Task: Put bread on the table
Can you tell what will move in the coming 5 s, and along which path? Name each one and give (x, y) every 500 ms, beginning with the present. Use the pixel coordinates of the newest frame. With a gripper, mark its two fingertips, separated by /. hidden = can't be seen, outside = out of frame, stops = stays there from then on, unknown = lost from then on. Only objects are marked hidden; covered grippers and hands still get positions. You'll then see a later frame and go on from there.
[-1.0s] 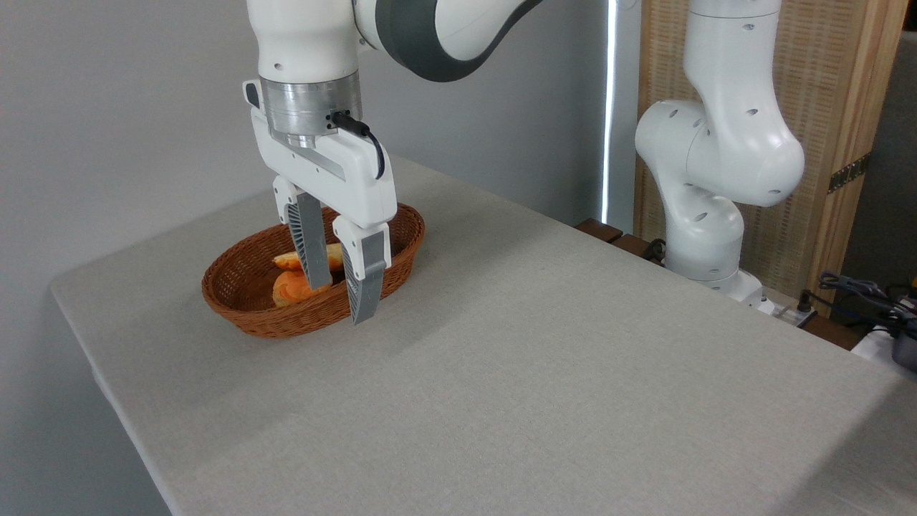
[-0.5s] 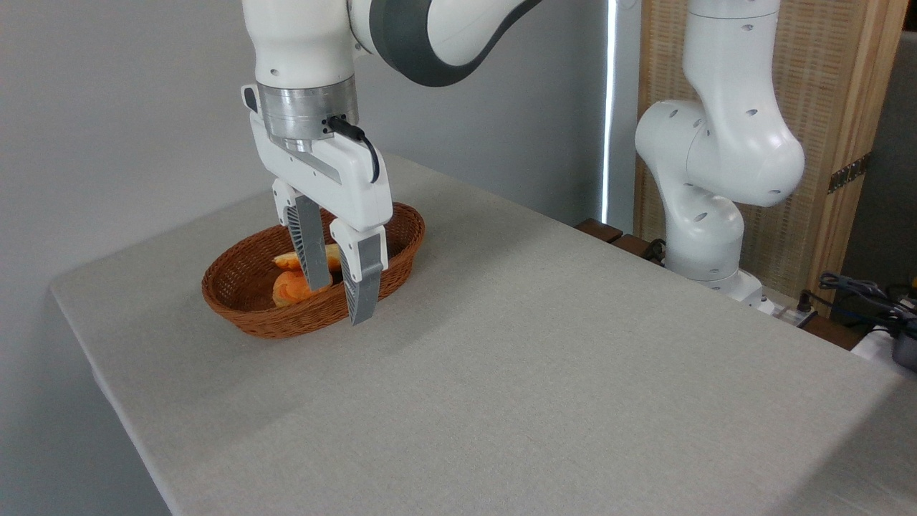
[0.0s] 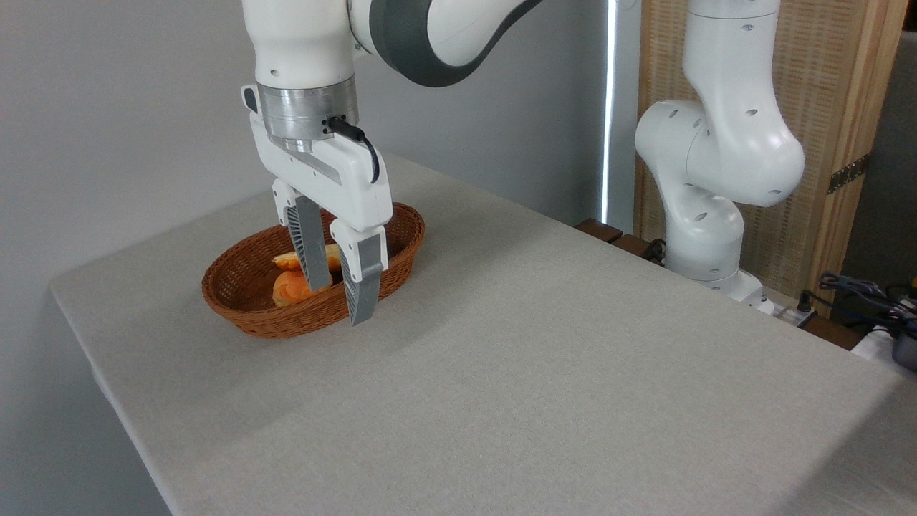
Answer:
long braided bread: (330, 257) (330, 257) (330, 257) (330, 257) (330, 257) (330, 257) (329, 256) (324, 254) (312, 251) (305, 259) (328, 341)
robot gripper: (319, 288)/(360, 321) (319, 288)/(360, 321) (313, 280)/(353, 313) (303, 250)/(337, 284) (311, 239)/(340, 272) (322, 240)/(347, 272) (325, 248)/(344, 276) (326, 251)/(337, 267) (313, 246)/(326, 262) (302, 249)/(325, 269) (337, 298)/(360, 316)

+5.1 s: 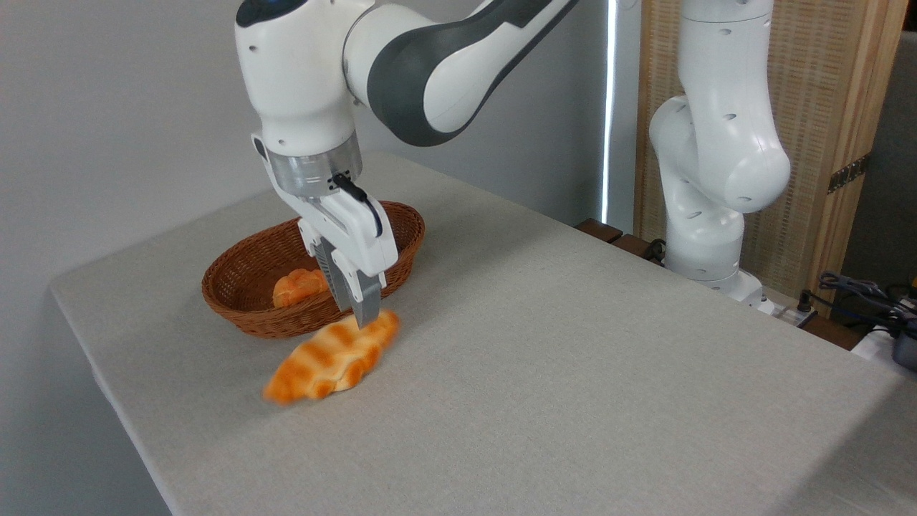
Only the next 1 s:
robot gripper: (344, 308)/(367, 325) (321, 291)/(352, 318) (274, 268)/(315, 302)

